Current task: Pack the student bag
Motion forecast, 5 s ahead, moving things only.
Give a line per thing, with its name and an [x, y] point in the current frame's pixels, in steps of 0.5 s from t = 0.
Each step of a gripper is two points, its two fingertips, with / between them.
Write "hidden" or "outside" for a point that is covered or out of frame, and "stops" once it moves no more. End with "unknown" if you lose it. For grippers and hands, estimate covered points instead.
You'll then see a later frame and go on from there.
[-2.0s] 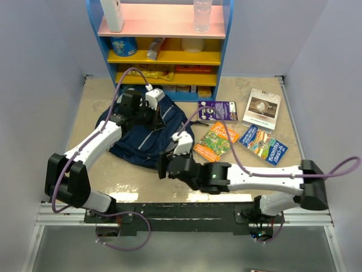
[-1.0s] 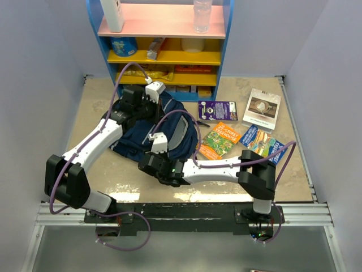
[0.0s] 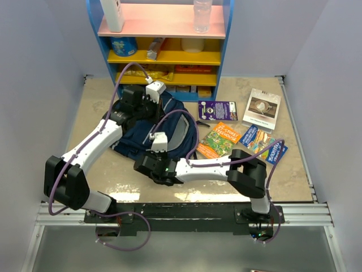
navy blue backpack: [152, 126] [152, 129] [154, 132] stops
robot's left gripper: [167, 116]/[167, 116] [169, 122]/[169, 122] [173, 132]/[173, 132] [175, 136]/[175, 136] [175, 135]/[175, 135] [175, 135]/[175, 135] [175, 134]/[176, 136] [166, 134]/[171, 146] [163, 147]/[167, 159] [168, 148]/[170, 157] [168, 152]/[168, 153]
robot's right gripper: [156, 155]/[156, 155] [168, 159]/[168, 159] [183, 156]/[183, 156] [176, 161]/[185, 158] [164, 173]/[174, 168] [163, 169]/[167, 167] [170, 167]/[170, 167] [174, 168]/[174, 168] stops

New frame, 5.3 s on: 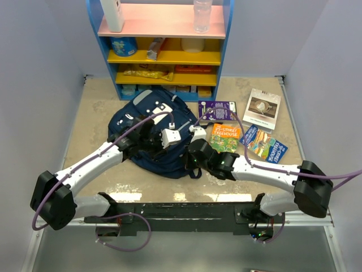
navy blue backpack: [156, 132] [156, 136] [152, 142] [149, 145] [149, 146] [148, 146] [148, 146] [150, 145] [153, 145] [161, 147] [161, 146]
robot's left gripper: [167, 152]/[167, 152] [163, 156]/[163, 156] [146, 164]/[146, 164] [146, 157]/[142, 168] [171, 145]/[173, 165] [173, 146]/[178, 165] [177, 144]/[181, 161] [175, 150]/[177, 160] [178, 155]/[178, 155] [171, 176]/[171, 176] [167, 176]/[167, 176]
robot's right gripper: [181, 160]/[181, 160] [193, 152]/[193, 152] [192, 150]/[192, 150] [186, 144]/[186, 144] [188, 150]/[188, 150] [187, 149]/[187, 149] [187, 150]/[187, 150] [188, 150]/[188, 150] [190, 152]/[190, 152] [194, 157]/[194, 157] [190, 153]/[195, 151]

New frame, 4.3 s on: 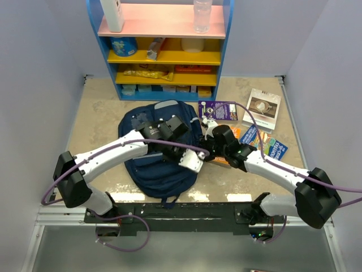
navy blue backpack: [161, 148] [161, 147] [161, 146] [158, 143] [155, 141] stops
robot's left gripper: [180, 161]/[179, 161] [166, 179]/[166, 179] [162, 165]/[162, 165] [153, 148]/[153, 148] [152, 141]/[152, 141] [153, 138]/[153, 138] [153, 138]/[153, 138] [155, 138]/[155, 138] [159, 136]/[159, 136] [157, 138]/[157, 138] [156, 138]/[156, 138]
robot's right gripper: [193, 155]/[193, 155] [194, 157]/[194, 157] [192, 141]/[202, 139] [200, 153]/[207, 151] [194, 156]/[202, 152] [188, 154]/[195, 150] [191, 150]/[191, 150] [192, 152]/[192, 152] [180, 171]/[180, 171] [194, 149]/[201, 148] [192, 154]/[199, 152]

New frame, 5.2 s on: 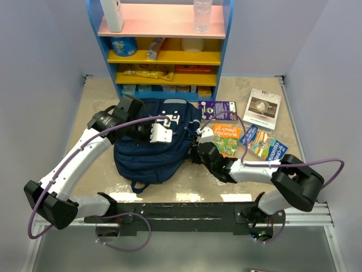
navy blue backpack: [156, 140] [155, 140] [155, 140] [155, 140] [155, 140] [155, 140] [156, 141] [157, 140] [155, 141] [151, 143] [148, 145]
robot's left gripper: [156, 138]/[156, 138] [156, 138]/[156, 138] [156, 138]/[156, 138] [156, 138]/[156, 138] [156, 138]/[156, 138] [156, 139]/[156, 139] [157, 138]/[157, 138] [160, 139]/[160, 139] [158, 141]/[158, 141] [150, 142]/[150, 142] [148, 144]/[148, 144]
robot's right gripper: [191, 151]/[197, 150] [189, 147]/[192, 146] [192, 143]/[192, 143] [194, 143]/[194, 143] [189, 148]/[194, 146] [190, 144]/[190, 144] [194, 146]/[194, 146] [186, 158]/[186, 158] [195, 154]/[199, 152] [187, 162]/[194, 158] [181, 164]/[188, 158]

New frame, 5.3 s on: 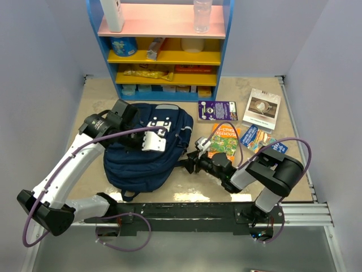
navy blue backpack: [147, 146] [147, 147] [147, 147] [147, 147] [153, 145] [161, 144] [164, 143] [158, 138] [146, 144] [148, 137] [154, 129]
robot's left gripper: [146, 147]/[146, 147] [145, 147]/[145, 147] [146, 147]/[146, 147] [146, 149]/[146, 149] [151, 149]/[151, 149] [175, 154]/[175, 154] [194, 146]/[194, 146] [184, 132]/[184, 132] [161, 122]/[161, 122] [173, 116]/[173, 116] [179, 107]/[179, 107]
robot's right gripper: [180, 161]/[186, 155] [180, 158]/[184, 154] [179, 154]/[179, 154] [181, 156]/[182, 156] [175, 172]/[175, 172] [175, 183]/[175, 183] [170, 189]/[171, 189] [155, 186]/[155, 185] [171, 177]/[171, 176] [175, 170]/[176, 169] [163, 169]/[163, 168]

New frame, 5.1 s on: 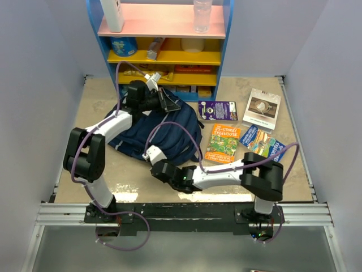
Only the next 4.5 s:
navy blue backpack: [154, 128] [160, 130] [158, 130] [154, 130] [149, 130] [148, 126] [143, 130] [145, 131] stops
orange Treehouse book: [222, 144] [222, 144] [222, 144] [222, 144] [222, 144] [222, 144] [222, 144] [221, 143] [218, 142] [212, 141]
purple book: [218, 111] [218, 111] [218, 111] [218, 111] [218, 111] [218, 111] [218, 111] [216, 111] [214, 111] [206, 110]
robot's left gripper: [180, 107]/[180, 107] [186, 110]/[186, 110] [181, 99]/[181, 99] [172, 101]/[172, 101] [155, 94]/[155, 94] [142, 86]/[142, 86] [151, 103]/[151, 103] [156, 108]/[156, 108] stops
robot's right gripper: [160, 169]/[160, 168] [144, 167]/[144, 166] [147, 171]/[155, 162] [177, 145]/[181, 144] [180, 158]/[181, 157] [175, 154]/[187, 152] [208, 139]/[225, 147] [224, 150]/[240, 160] [226, 149]/[231, 152] [225, 146]/[225, 146]

